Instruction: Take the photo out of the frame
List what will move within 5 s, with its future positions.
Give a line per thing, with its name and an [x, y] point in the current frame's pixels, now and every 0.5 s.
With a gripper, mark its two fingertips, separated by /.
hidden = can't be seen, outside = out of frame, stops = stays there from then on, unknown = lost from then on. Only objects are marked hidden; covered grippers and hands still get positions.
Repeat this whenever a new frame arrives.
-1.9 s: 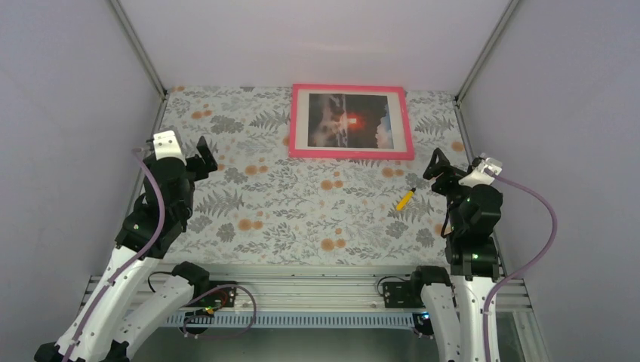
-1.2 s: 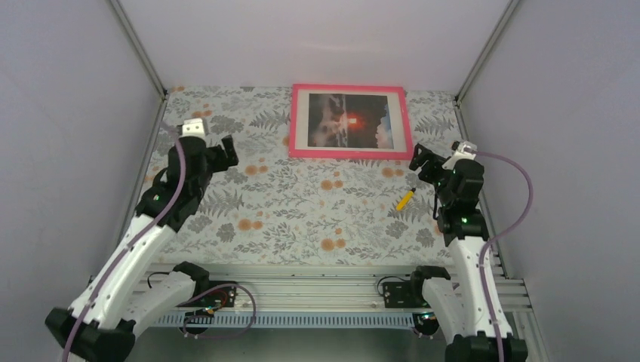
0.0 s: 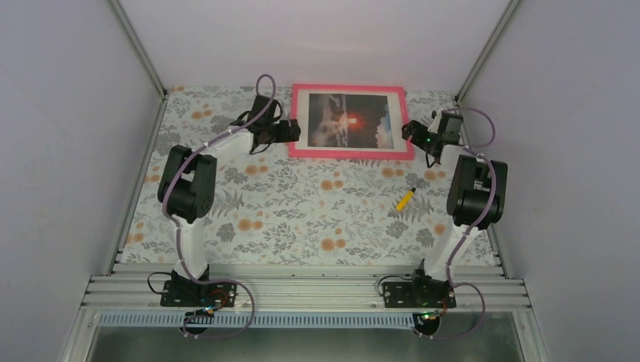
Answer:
pink picture frame with photo: [351, 121] [351, 121] [348, 122] [335, 130] [311, 145] [306, 154] [302, 164] stops
robot's left gripper: [275, 133]/[300, 131] [287, 138]/[310, 136] [290, 139]/[312, 136] [278, 155]/[301, 150] [261, 183]/[285, 179] [268, 213]/[295, 213] [274, 223]/[301, 225] [256, 191]/[285, 192] [229, 145]/[256, 140] [235, 151]/[260, 146] [240, 158]/[263, 153]
robot's right gripper: [404, 127]/[424, 139] [398, 130]/[417, 141] [388, 129]/[408, 137] [373, 132]/[394, 137] [349, 139]/[370, 139] [339, 141]/[360, 137] [326, 140]/[348, 136] [339, 165]/[362, 167] [341, 174]/[363, 180] [336, 174]/[355, 182] [332, 168]/[352, 176]

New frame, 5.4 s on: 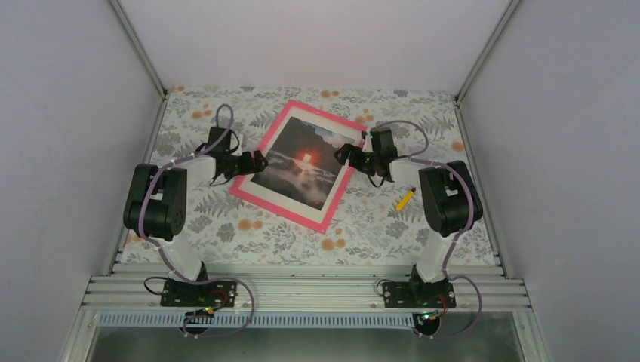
pink picture frame with photo: [299, 163] [311, 162] [312, 164] [312, 165] [312, 165] [312, 165] [310, 164] [308, 162] [307, 163] [308, 162] [313, 161]
robot's left gripper: [245, 169]/[268, 163] [259, 186]/[283, 183] [254, 183]/[280, 179] [252, 195]/[274, 193] [255, 200]/[270, 199] [260, 199]/[266, 199] [256, 196]/[263, 196] [251, 190]/[258, 190] [251, 191]/[258, 191] [251, 191]/[258, 191] [253, 183]/[266, 182]
robot's right gripper: [334, 155]/[355, 163] [335, 145]/[357, 149] [337, 150]/[361, 152] [329, 175]/[355, 170] [312, 201]/[337, 188] [304, 211]/[326, 193] [295, 229]/[313, 203] [300, 231]/[314, 207] [300, 220]/[309, 200] [299, 212]/[303, 200] [304, 206]/[305, 202]

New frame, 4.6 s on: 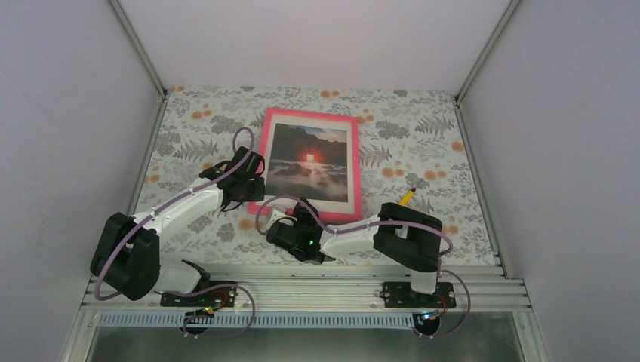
pink picture frame with photo: [308, 162] [314, 161] [315, 154] [309, 132] [320, 118] [318, 130] [302, 148] [289, 160] [286, 165] [286, 168] [292, 169]
robot's left gripper: [252, 190]/[258, 190] [251, 180]/[267, 180] [225, 158]/[255, 152] [211, 160]/[239, 150] [229, 173]/[252, 163] [250, 190]/[268, 177] [259, 203]/[270, 185] [266, 200]/[271, 187] [266, 199]/[269, 193] stops
robot's right gripper: [299, 211]/[302, 202] [304, 204]/[305, 200] [304, 193]/[306, 189] [305, 169]/[309, 165] [325, 152]/[330, 150] [334, 151]/[337, 152] [326, 167]/[328, 170] [320, 178]/[322, 181] [321, 192]/[330, 204] [339, 181]/[356, 193] [337, 163]/[357, 165]

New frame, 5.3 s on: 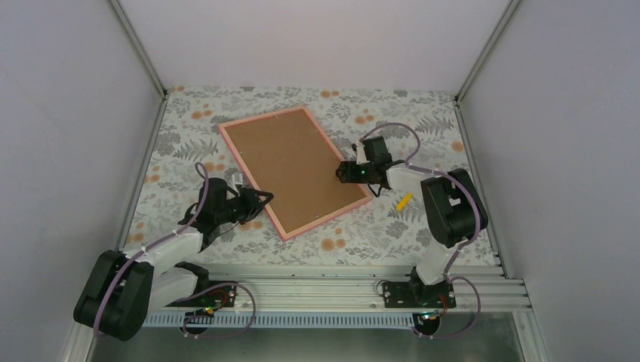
pink picture frame with photo: [294, 170] [298, 170] [304, 171] [308, 173] stops
robot's left gripper: [269, 199]/[272, 196] [271, 199]/[274, 195] [264, 196]/[272, 191] [260, 198]/[274, 193] [258, 193]/[280, 188] [242, 178]/[271, 170] [208, 158]/[239, 151] [180, 160]/[215, 152] [178, 162]/[214, 154] [183, 161]/[219, 154] [199, 158]/[233, 156]
robot's right gripper: [337, 172]/[355, 173] [338, 175]/[355, 175] [341, 184]/[357, 184] [342, 194]/[359, 195] [345, 201]/[362, 203] [352, 196]/[372, 197] [372, 183]/[400, 190] [392, 186]/[417, 198] [404, 192]/[418, 200] [406, 191]/[413, 195] [406, 189]/[408, 189]

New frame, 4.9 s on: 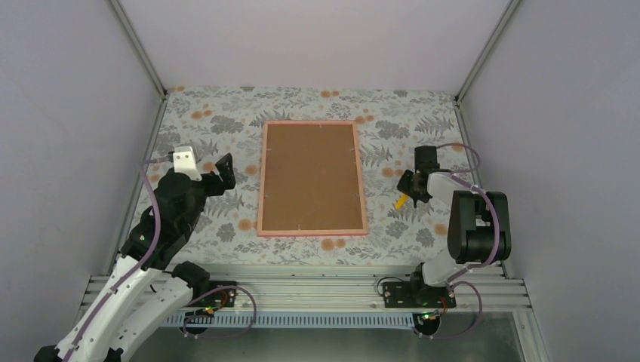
yellow-handled screwdriver: [407, 193] [399, 184] [375, 178] [347, 173] [333, 175] [329, 174] [325, 172] [318, 166] [323, 171] stops
robot's left gripper: [195, 159]/[230, 155] [232, 158]/[262, 162] [266, 167]/[289, 173] [291, 170]/[309, 177] [313, 181]/[328, 187] [325, 184]/[333, 188] [323, 184]/[327, 186] [314, 181]/[316, 182] [320, 183]/[321, 185] [320, 185]/[320, 187] [317, 181]/[325, 187]
robot's right gripper: [407, 189]/[409, 189] [399, 177]/[400, 178] [374, 171]/[375, 172] [344, 165]/[345, 165] [332, 168]/[332, 168] [328, 168]/[329, 168] [326, 165]/[329, 166] [323, 166]/[327, 163] [320, 168]/[321, 164] [320, 166]/[320, 166] [321, 162]/[321, 162]

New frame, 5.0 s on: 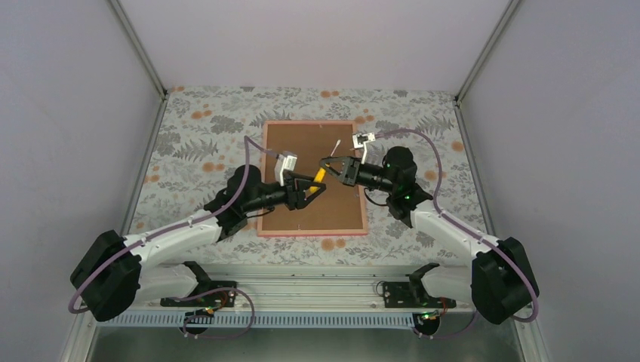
pink picture frame with photo: [311, 177] [311, 177] [311, 177] [311, 177] [311, 177] [311, 177] [311, 177] [311, 177] [306, 178] [298, 180] [292, 181]
yellow-handled screwdriver: [323, 171] [330, 175] [333, 178] [334, 178] [333, 177] [329, 176] [313, 176] [312, 186] [318, 196] [323, 204] [327, 209]
robot's left gripper: [317, 181]/[325, 187] [313, 177]/[330, 188] [318, 183]/[333, 193] [319, 183]/[332, 191] [326, 185]/[329, 188] [320, 184]/[324, 186] [306, 182]/[310, 184] [305, 193]/[309, 194] [309, 203]/[312, 204] [316, 214]/[319, 216] [317, 218]/[321, 220]
robot's right gripper: [321, 162]/[321, 162] [325, 172]/[326, 173] [326, 177]/[327, 178] [326, 177]/[327, 178] [326, 177]/[326, 178] [329, 171]/[334, 175] [351, 172]/[360, 176] [357, 183]/[366, 185] [354, 183]/[356, 184] [341, 185]/[343, 185] [337, 186]/[338, 187]

